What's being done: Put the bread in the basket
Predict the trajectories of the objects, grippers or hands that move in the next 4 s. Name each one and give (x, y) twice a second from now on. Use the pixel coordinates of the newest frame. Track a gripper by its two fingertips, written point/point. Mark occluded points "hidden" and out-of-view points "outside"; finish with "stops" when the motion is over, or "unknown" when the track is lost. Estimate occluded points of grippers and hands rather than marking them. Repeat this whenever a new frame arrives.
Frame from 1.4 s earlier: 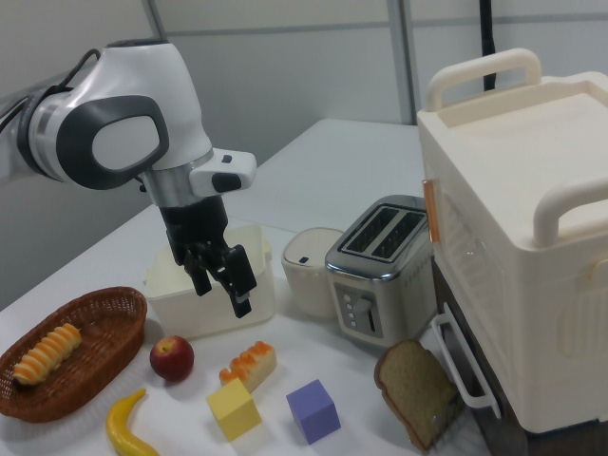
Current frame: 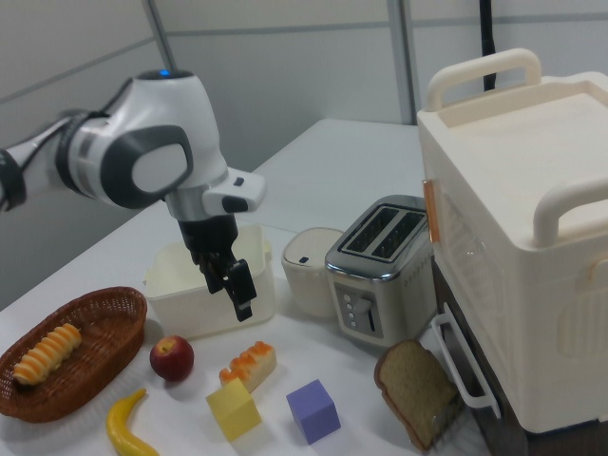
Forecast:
orange-topped bread roll: (249, 368) (249, 368) (250, 369) (250, 370) (239, 361) (192, 325) (141, 339) (91, 359) (91, 359)
gripper: (245, 317)/(219, 292) (258, 329)/(234, 306) (263, 355)/(239, 335) (269, 373)/(246, 355) (263, 358)/(254, 351) (211, 318)/(205, 314) (111, 318)/(104, 314) (85, 338)/(67, 328) (115, 325)/(97, 315)

